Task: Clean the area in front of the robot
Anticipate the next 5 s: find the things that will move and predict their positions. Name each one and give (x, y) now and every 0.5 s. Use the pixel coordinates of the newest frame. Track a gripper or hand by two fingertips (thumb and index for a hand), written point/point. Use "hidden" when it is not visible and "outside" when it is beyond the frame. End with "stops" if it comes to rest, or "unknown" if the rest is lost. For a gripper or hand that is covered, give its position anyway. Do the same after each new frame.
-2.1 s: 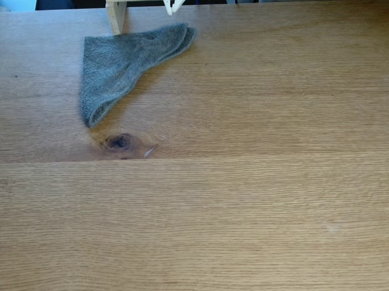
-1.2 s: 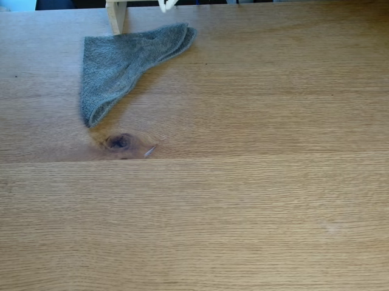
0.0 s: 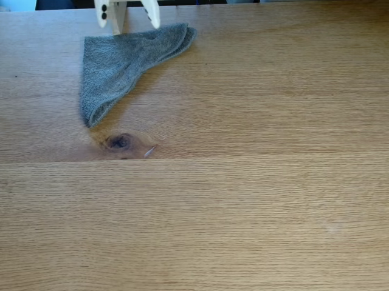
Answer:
grey folded cloth: (123, 64) (123, 64) (122, 66) (118, 70) (100, 61) (166, 53) (240, 78) (214, 124) (161, 147) (136, 141) (178, 138)
white robot gripper: (102, 27)/(157, 28) (101, 52)/(145, 59) (97, 69)/(138, 79) (99, 68)/(118, 82) (85, 46)/(95, 58) (148, 29)/(171, 31) (225, 68)/(242, 55) (196, 121)/(215, 110) (135, 156)/(155, 149) (115, 143)/(134, 139) (171, 139)/(190, 132)
human hand: outside (345, 6)/(342, 20) (342, 38)/(336, 46) (361, 23)/(356, 36) outside outside outside outside outside (387, 46)/(376, 69) outside

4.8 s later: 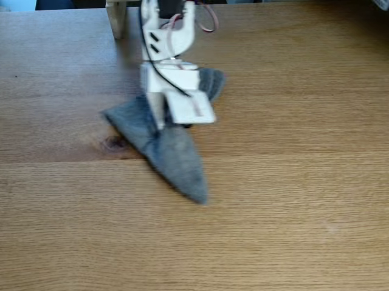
grey folded cloth: (168, 130) (193, 149) (141, 145) (173, 146) (174, 138) (119, 123) (83, 56) (91, 56) (95, 64) (94, 70) (94, 73)
white robot gripper: (161, 129)/(180, 124) (186, 154)/(205, 145) (125, 147)/(145, 144) (163, 147)/(182, 141) (162, 136)/(181, 129) (94, 115)/(112, 113) (54, 43)/(72, 51) (68, 41)/(88, 49) (105, 35)/(120, 39) (145, 24)/(153, 22) (167, 19)/(171, 15)

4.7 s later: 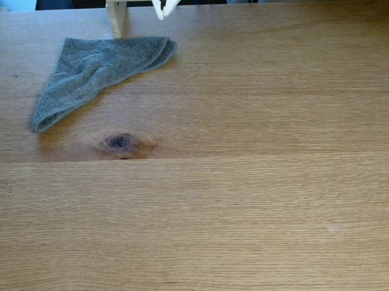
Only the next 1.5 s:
white robot gripper: (161, 19)/(166, 16) (170, 18)/(175, 15) (179, 17)/(184, 14) (187, 16)/(191, 13)

